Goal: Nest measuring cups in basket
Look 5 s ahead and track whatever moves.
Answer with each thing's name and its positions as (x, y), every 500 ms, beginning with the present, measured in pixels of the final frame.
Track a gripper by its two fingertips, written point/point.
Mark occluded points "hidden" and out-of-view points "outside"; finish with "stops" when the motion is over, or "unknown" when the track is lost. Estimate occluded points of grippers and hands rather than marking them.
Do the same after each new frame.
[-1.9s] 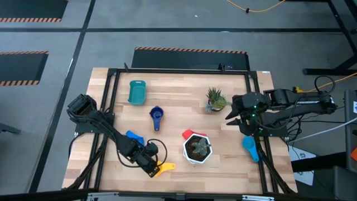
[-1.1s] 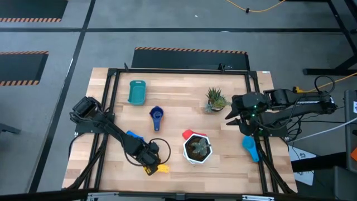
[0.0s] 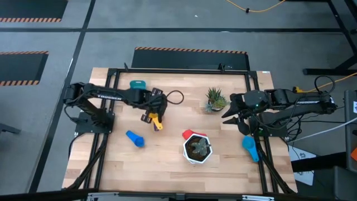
robot's left gripper: (158, 107)/(158, 107) (158, 106)/(157, 107) (158, 105)/(157, 108) (165, 109)/(164, 112) (168, 118)/(168, 121) (169, 122)/(169, 125) stops
robot's right gripper: (223, 123)/(222, 118) (222, 123)/(221, 118) (222, 123)/(221, 118) (222, 123)/(221, 118) (224, 125)/(223, 120) (239, 127)/(240, 123) (242, 131)/(243, 127) (247, 134)/(247, 129) (246, 137)/(247, 132) (245, 138)/(244, 133) (245, 142)/(243, 138)

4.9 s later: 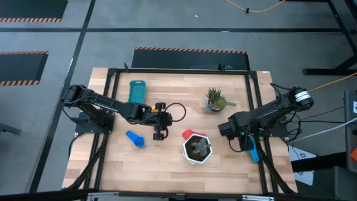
light blue measuring cup: (250, 147) (250, 148) (248, 149) (243, 147) (233, 132) (209, 105) (181, 92) (166, 104) (163, 111) (163, 113) (162, 115)
robot's left gripper: (170, 121)/(170, 125) (170, 121)/(170, 125) (170, 121)/(170, 125) (165, 115)/(165, 118) (154, 111)/(153, 115) (152, 115)/(152, 118) stops
robot's right gripper: (245, 141)/(244, 137) (246, 143)/(244, 138) (245, 141)/(245, 139) (246, 139)/(246, 139) (233, 125)/(233, 125) (214, 89)/(214, 88) (179, 85)/(178, 84) (162, 97)/(162, 97) (160, 107)/(160, 107) stops

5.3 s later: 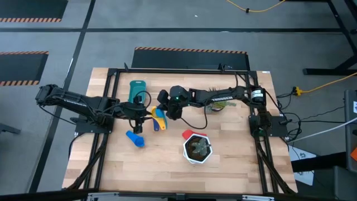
robot's left gripper: (152, 115)/(152, 118) (152, 115)/(152, 118) (149, 117)/(150, 120) (146, 124)/(147, 127) (147, 126)/(148, 128) (152, 124)/(153, 126) (155, 123)/(156, 125) stops
robot's right gripper: (158, 109)/(158, 108) (159, 108)/(157, 107) (160, 96)/(158, 95) (171, 99)/(170, 97) (169, 104)/(168, 102) (167, 116)/(166, 114) (163, 121)/(162, 119) (167, 115)/(165, 113) (168, 117)/(167, 114) (164, 124)/(163, 122) (166, 123)/(165, 121)

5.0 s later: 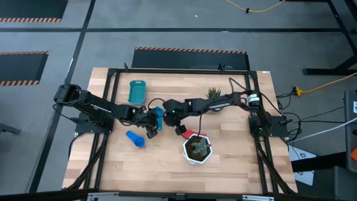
robot's right gripper: (166, 123)/(165, 121) (177, 114)/(176, 111) (181, 112)/(179, 106) (195, 112)/(193, 102) (215, 121)/(213, 111) (214, 128)/(212, 118) (210, 134)/(208, 125) (209, 137)/(207, 127) (206, 140)/(204, 131) (203, 141)/(202, 132) (203, 140)/(202, 132)

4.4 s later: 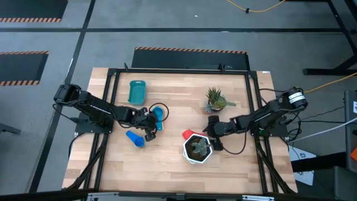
robot's right gripper: (204, 141)/(203, 132) (203, 141)/(202, 132) (203, 140)/(202, 132) (203, 140)/(202, 132) (203, 139)/(202, 132) (200, 131)/(200, 123) (200, 130)/(200, 123) (200, 129)/(200, 122) (198, 130)/(198, 123) stops

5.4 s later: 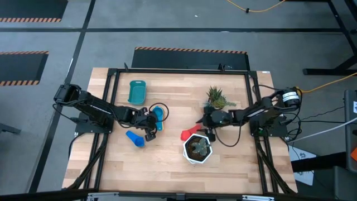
robot's right gripper: (196, 130)/(196, 123) (195, 124)/(196, 117) (195, 124)/(195, 117) (195, 126)/(195, 119) (193, 125)/(192, 119) (192, 120)/(193, 114) (192, 120)/(192, 114) (190, 109)/(192, 104) (190, 109)/(192, 104) (190, 117)/(191, 110) (192, 124)/(192, 111)

